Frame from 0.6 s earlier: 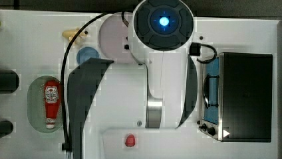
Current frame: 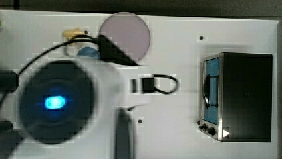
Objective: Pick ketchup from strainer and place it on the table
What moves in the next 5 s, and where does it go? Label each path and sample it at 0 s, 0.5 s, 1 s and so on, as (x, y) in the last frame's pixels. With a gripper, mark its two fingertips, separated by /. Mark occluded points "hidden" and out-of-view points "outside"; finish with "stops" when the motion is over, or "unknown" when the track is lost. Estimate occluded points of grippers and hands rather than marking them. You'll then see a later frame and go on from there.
red ketchup bottle: hidden hidden (52, 102) (52, 102) (52, 102) (53, 102) (53, 101) (50, 95) (57, 81) (103, 73) (146, 73)
gripper: (126, 94)/(101, 73) (66, 98)/(39, 89) (43, 113)/(18, 111) (49, 105)/(26, 105) (57, 107)/(37, 107) (63, 107)/(43, 107) (62, 107)/(49, 107) (57, 103)/(43, 102) (56, 91)/(39, 87) (103, 79)/(89, 70) (156, 85)/(147, 73)

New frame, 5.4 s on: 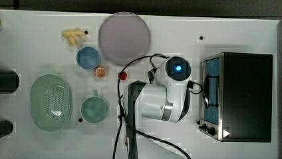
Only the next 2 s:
gripper: (162, 95)/(153, 83) (153, 103)/(141, 88) (157, 79)/(140, 60) (155, 74)/(133, 51) (157, 77)/(136, 55)

